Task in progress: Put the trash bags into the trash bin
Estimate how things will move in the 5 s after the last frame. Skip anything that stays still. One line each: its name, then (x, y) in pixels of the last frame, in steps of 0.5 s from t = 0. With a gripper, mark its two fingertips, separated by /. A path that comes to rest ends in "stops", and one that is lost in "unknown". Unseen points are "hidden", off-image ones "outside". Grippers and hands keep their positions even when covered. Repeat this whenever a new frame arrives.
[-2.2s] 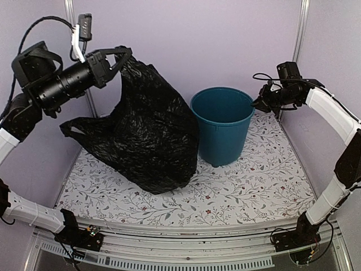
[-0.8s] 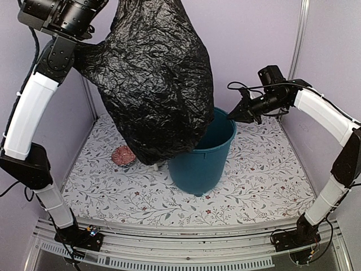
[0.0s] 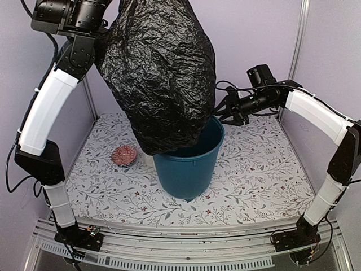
black trash bag: (160, 71) (174, 77) (191, 88) (181, 85) (174, 84) (182, 91) (179, 99) (175, 106) (173, 112) (171, 116) (170, 117)
robot's left gripper: outside outside outside outside outside outside (184, 3)/(184, 3) (166, 2)/(166, 2) (179, 33)/(179, 33) (182, 40)/(182, 40) (184, 44)/(184, 44)
robot's right gripper: (212, 114)/(218, 122) (237, 94)/(243, 103) (243, 99)/(247, 106) (239, 108)/(241, 113) (230, 113)/(231, 116) (213, 110)/(216, 111) (211, 110)/(214, 112) (231, 89)/(233, 91) (203, 103)/(206, 105) (213, 101)/(218, 104) (209, 101)/(213, 103)

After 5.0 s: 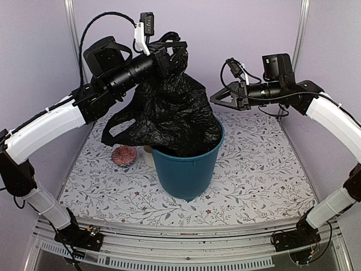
black trash bag: (170, 117) (168, 117) (169, 121) (170, 121) (166, 127) (170, 131) (177, 133) (183, 132) (187, 131) stops
robot's left gripper: (185, 45)/(185, 45) (182, 45)/(182, 45) (187, 58)/(187, 58) (184, 51)/(185, 51) (180, 66)/(180, 66) (197, 76)/(198, 76) (227, 92)/(227, 92) (189, 83)/(200, 87) (119, 86)/(135, 81) (110, 119)/(128, 112) (120, 124)/(132, 119)
robot's right gripper: (211, 100)/(215, 102) (190, 121)/(194, 122) (218, 97)/(220, 98) (197, 94)/(203, 96) (183, 112)/(188, 112) (202, 107)/(207, 107) (230, 94)/(236, 95) (239, 75)/(245, 78) (222, 77)/(231, 80) (217, 95)/(225, 95) (213, 100)/(221, 99)

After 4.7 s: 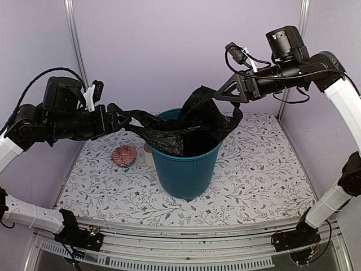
black trash bag: (187, 131) (188, 131) (189, 130) (190, 129) (190, 128) (189, 128) (188, 127) (183, 124) (180, 130) (180, 140) (180, 140)
robot's left gripper: (114, 125)/(131, 118) (128, 121)/(133, 118) (133, 99)/(133, 99) (120, 89)/(137, 81) (120, 135)/(136, 129) (130, 121)/(143, 116) (144, 113)/(145, 113) (137, 103)/(138, 103) (138, 125)/(138, 125) (140, 143)/(141, 142) (118, 122)/(130, 117)
robot's right gripper: (215, 97)/(225, 96) (216, 100)/(218, 99) (224, 92)/(224, 93) (223, 85)/(223, 85) (221, 87)/(221, 87) (218, 88)/(218, 88) (222, 85)/(222, 85) (216, 83)/(217, 83) (214, 110)/(214, 110) (216, 131)/(217, 131) (231, 112)/(239, 118)

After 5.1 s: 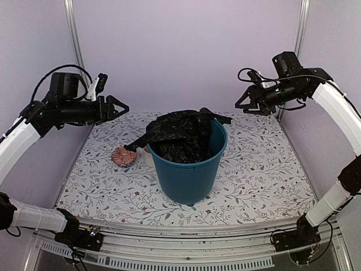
black trash bag: (180, 140) (180, 140) (180, 140) (180, 140) (184, 140) (185, 139) (186, 139) (186, 140) (188, 145) (192, 145) (199, 140)
teal trash bin: (188, 159) (188, 159) (188, 159) (188, 159) (188, 159) (188, 159) (188, 159) (188, 159) (188, 162) (191, 161) (199, 154)
robot's left gripper: (118, 113)/(129, 109) (138, 118)/(144, 122) (147, 130)/(151, 135) (153, 138)/(153, 138) (153, 146)/(153, 146) (148, 133)/(152, 138) (153, 133)/(159, 139) (150, 139)/(150, 139) (157, 167)/(157, 167) (159, 173)/(159, 173) (168, 161)/(168, 161)
robot's right gripper: (236, 107)/(244, 111) (216, 117)/(224, 114) (213, 119)/(219, 116) (220, 118)/(220, 118) (229, 130)/(229, 130) (229, 146)/(229, 145) (229, 145)/(229, 145) (228, 144)/(228, 144) (230, 158)/(230, 157) (229, 171)/(229, 171) (230, 173)/(230, 173)

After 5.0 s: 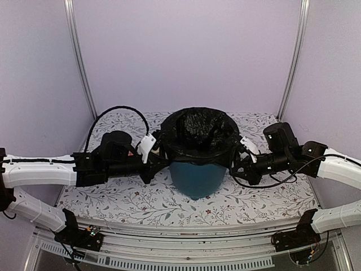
robot's left gripper: (168, 162)/(168, 162) (161, 167)/(164, 169) (129, 138)/(142, 145) (146, 137)/(155, 135) (165, 139)/(166, 139) (170, 152)/(170, 152) (165, 159)/(165, 159) (147, 146)/(154, 145) (139, 159)/(144, 163) (161, 170)/(167, 181) (175, 168)/(179, 176)
robot's right gripper: (230, 173)/(230, 173) (229, 174)/(231, 172) (244, 150)/(251, 147) (238, 136)/(247, 140) (231, 141)/(234, 143) (231, 157)/(231, 157) (231, 160)/(232, 161) (242, 152)/(247, 155) (243, 161)/(250, 166) (237, 159)/(242, 169) (233, 162)/(236, 171)

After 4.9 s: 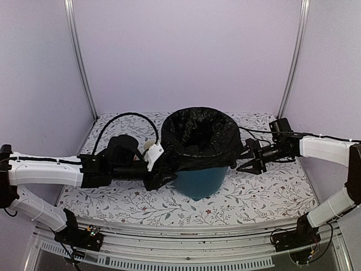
black trash bag: (200, 142) (202, 141) (202, 143) (202, 145) (202, 145) (206, 145) (217, 153) (220, 156) (201, 163) (185, 169) (182, 170)
teal trash bin: (200, 153) (202, 151) (202, 151) (202, 151) (202, 151) (206, 151) (218, 157) (221, 159) (203, 165) (187, 171) (184, 172)
robot's left gripper: (171, 168)/(177, 177) (179, 172)/(180, 172) (174, 185)/(174, 185) (158, 173)/(164, 184) (137, 128)/(148, 133) (159, 124)/(169, 125) (172, 134)/(182, 138) (158, 116)/(167, 120) (177, 128)/(180, 130) (181, 154)/(181, 154) (184, 179)/(184, 180)
robot's right gripper: (234, 158)/(238, 169) (233, 168)/(234, 169) (234, 178)/(234, 178) (242, 158)/(246, 168) (250, 113)/(256, 123) (234, 106)/(238, 113) (237, 110)/(241, 117) (256, 126)/(259, 129) (235, 151)/(237, 153) (211, 160)/(213, 162) (226, 160)/(229, 162)

